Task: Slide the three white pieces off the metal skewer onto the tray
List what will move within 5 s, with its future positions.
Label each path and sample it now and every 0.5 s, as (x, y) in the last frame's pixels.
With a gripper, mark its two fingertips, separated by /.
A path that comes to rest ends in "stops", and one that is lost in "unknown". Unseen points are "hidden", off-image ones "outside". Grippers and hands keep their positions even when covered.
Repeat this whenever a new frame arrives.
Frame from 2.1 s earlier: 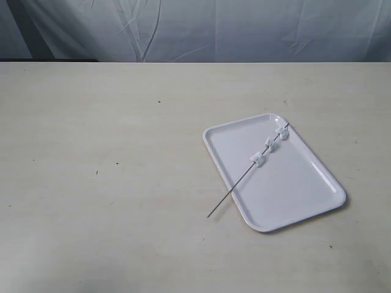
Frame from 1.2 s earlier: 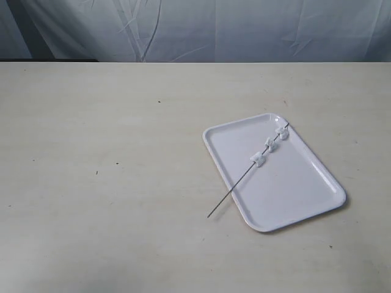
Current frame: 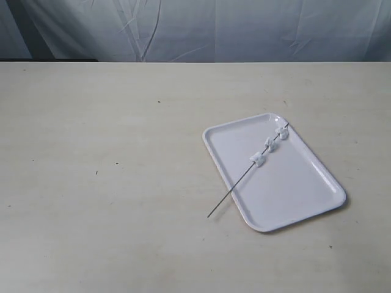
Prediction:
thin metal skewer: (248, 170) (248, 170) (248, 170) (248, 170) (248, 170) (250, 171) (254, 171) (254, 169) (258, 158) (265, 134) (273, 110)
soft white piece: (282, 132) (282, 132) (282, 132) (282, 132) (282, 132) (287, 134) (297, 139) (298, 137) (300, 119) (305, 79) (311, 39)
soft white piece: (271, 144) (271, 144) (271, 144) (271, 144) (271, 144) (273, 145) (280, 149) (281, 147) (284, 132) (290, 99) (295, 65)
soft white piece: (258, 159) (258, 159) (258, 159) (258, 159) (258, 159) (260, 160) (265, 163) (266, 162) (269, 149) (275, 122) (281, 96)
robot's left gripper: outside outside (152, 94)/(174, 109) (197, 173)/(217, 185) (213, 198)/(232, 212) (214, 201)/(225, 209) (219, 207)/(221, 209) (220, 208)/(221, 209) (227, 180)/(228, 181) (231, 157)/(232, 158) (249, 170)/(250, 170)
robot's right gripper: outside outside (367, 24)/(390, 23) (350, 61)/(371, 59) (348, 66)/(368, 64) (347, 66)/(368, 64) (347, 66)/(368, 64) (347, 66)/(368, 64) (341, 70)/(362, 69) (325, 57)/(341, 64) (308, 30)/(321, 40)

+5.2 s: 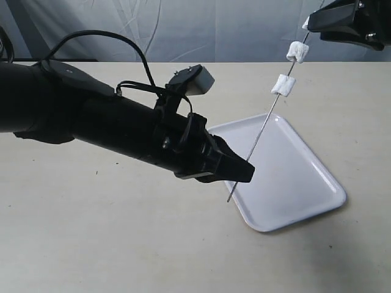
thin metal skewer: (276, 100) (278, 100) (275, 110) (269, 128) (236, 129) (229, 122) (223, 133) (218, 140) (233, 129) (245, 125) (239, 113)
soft white piece: (313, 23) (315, 20) (317, 17) (319, 15) (324, 32) (291, 126) (277, 153) (268, 172) stops
soft white piece: (298, 52) (299, 51) (297, 58) (291, 74) (255, 84) (248, 76) (244, 89) (241, 96) (253, 81) (263, 73) (254, 58)
soft white piece: (283, 85) (285, 85) (283, 92) (277, 109) (242, 115) (235, 108) (230, 119) (225, 126) (240, 114) (252, 108) (245, 93)
robot's left gripper: (255, 174)/(256, 175) (258, 176)/(259, 176) (255, 185)/(256, 185) (249, 203)/(250, 204) (217, 199)/(218, 199) (208, 194)/(209, 194) (201, 202)/(202, 203) (194, 207)/(195, 208) (209, 205)/(210, 205) (224, 196)/(225, 196) (229, 191)/(230, 191)
robot's right gripper: (307, 23)/(321, 33) (314, 21)/(319, 25) (318, 20)/(319, 21) (319, 18)/(320, 18) (325, 38)/(326, 39) (291, 133)/(292, 133) (277, 176)/(278, 177) (269, 173)/(281, 176) (267, 80)/(284, 84) (263, 66)/(286, 72) (257, 56)/(279, 65)

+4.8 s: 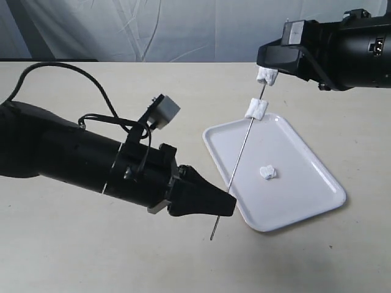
thin metal skewer: (249, 129) (235, 105) (241, 111) (247, 115) (248, 110) (247, 109) (246, 115) (242, 143) (231, 170) (201, 152) (198, 138)
soft white piece: (267, 74) (249, 50) (257, 53) (264, 57) (262, 52) (261, 51) (263, 51) (270, 48) (278, 55) (276, 124) (270, 151)
soft white piece: (257, 109) (241, 85) (249, 90) (254, 94) (254, 89) (253, 89) (252, 94) (248, 123) (236, 151) (204, 137) (201, 125)
robot's left gripper: (236, 208)/(237, 208) (227, 187)/(227, 187) (227, 193)/(227, 194) (234, 208)/(234, 209) (238, 194)/(239, 194) (237, 194)/(238, 194) (236, 197)/(236, 197) (232, 234)/(232, 235) (215, 275)/(215, 275) (188, 229)/(189, 230) (186, 226)/(186, 227)
robot's right gripper: (256, 57)/(278, 65) (258, 52)/(280, 61) (257, 51)/(274, 59) (255, 50)/(269, 57) (254, 50)/(269, 58) (262, 53)/(263, 54) (265, 52)/(266, 52) (274, 45)/(275, 45) (283, 38)/(283, 39) (280, 126)/(280, 126) (276, 176)/(277, 176)

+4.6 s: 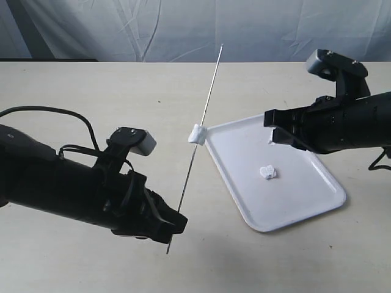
thin metal skewer: (195, 149) (199, 136) (203, 122) (209, 111) (218, 104) (226, 96) (229, 89) (227, 83) (229, 81) (233, 82) (229, 92)
soft white piece: (276, 137) (268, 154) (260, 171) (256, 181) stops
soft white piece: (198, 134) (202, 122) (205, 110) (211, 97) (221, 85) (230, 72) (232, 62) (230, 55) (232, 52) (236, 52) (240, 45)
robot's left gripper: (185, 225)/(186, 226) (185, 227)/(186, 228) (184, 214)/(185, 214) (211, 183)/(212, 184) (213, 162)/(214, 162) (230, 186)/(230, 186) (230, 186)/(231, 186) (230, 181)/(231, 181) (232, 176)/(233, 176) (239, 182)/(239, 182) (236, 188)/(237, 189)
robot's right gripper: (278, 139)/(278, 139) (272, 175)/(277, 176) (246, 138)/(261, 142) (249, 86)/(265, 88) (233, 65)/(249, 70) (229, 56)/(245, 62) (236, 57)/(252, 61) (235, 53)/(251, 59) (231, 49)/(247, 56) (233, 51)/(242, 55) (241, 43)/(242, 44)

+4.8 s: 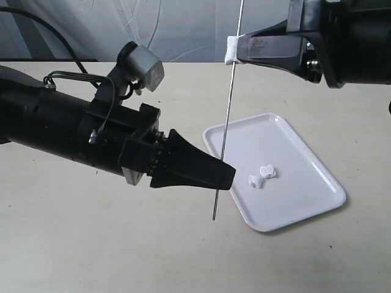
thin metal skewer: (232, 81) (224, 108) (216, 136) (208, 164) (195, 139) (198, 125) (212, 131) (224, 137) (240, 132) (253, 138) (253, 149)
soft white piece: (235, 51) (247, 37) (259, 24) (271, 11) (270, 51) (274, 106) (279, 161) (283, 191) (286, 195) stops
robot's left gripper: (239, 182)/(239, 182) (226, 210)/(226, 210) (205, 245)/(206, 246) (189, 260)/(189, 261) (185, 228)/(186, 228) (185, 183)/(186, 184) (195, 212)/(195, 213) (192, 179)/(192, 179) (195, 180)/(195, 181) (225, 167)/(226, 168) (209, 157)/(219, 167)
robot's right gripper: (237, 50)/(239, 51) (247, 34)/(249, 34) (258, 23)/(259, 24) (272, 11)/(274, 12) (276, 32)/(278, 32) (269, 103)/(270, 103) (281, 159)/(282, 159) (273, 158)/(291, 160) (284, 94)/(306, 96) (290, 83)/(312, 84) (298, 72)/(321, 72)

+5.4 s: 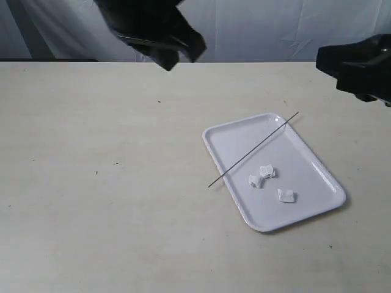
robot's left gripper: (175, 63)/(176, 63) outside outside outside outside outside outside outside stops
robot's right gripper: (313, 59)/(337, 57) (365, 178)/(366, 178) outside outside outside outside outside outside outside stops

